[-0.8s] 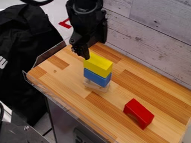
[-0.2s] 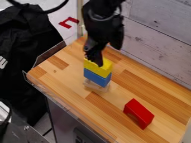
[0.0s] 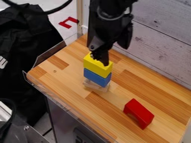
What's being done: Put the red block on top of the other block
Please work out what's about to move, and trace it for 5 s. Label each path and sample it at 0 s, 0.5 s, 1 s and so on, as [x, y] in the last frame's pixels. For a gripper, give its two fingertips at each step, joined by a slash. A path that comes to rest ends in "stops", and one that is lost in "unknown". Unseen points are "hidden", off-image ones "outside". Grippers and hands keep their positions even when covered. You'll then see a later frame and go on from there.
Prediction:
red arch block: [139, 113] [139, 113] [139, 113] [139, 113] [139, 113] [139, 113] [139, 113] [142, 109] [150, 88] [133, 61] [120, 54]
black robot gripper: [106, 65]/[125, 48] [119, 75]/[138, 60] [128, 89]/[146, 76] [128, 98]/[145, 85] [130, 104]/[147, 94] [131, 112]/[148, 101] [132, 115]/[148, 104] [136, 111]/[147, 102] [142, 90]/[155, 81] [124, 65]/[136, 54] [111, 58]/[122, 48]

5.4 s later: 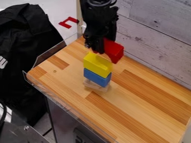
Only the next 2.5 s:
red arch block: [109, 49] [100, 51] [99, 51] [98, 53] [98, 55] [100, 56]
black robot gripper: [101, 53]/[111, 43] [93, 54]/[103, 44] [92, 55]/[101, 44] [91, 56]/[101, 45] [92, 58]/[101, 47] [93, 59]/[102, 48]

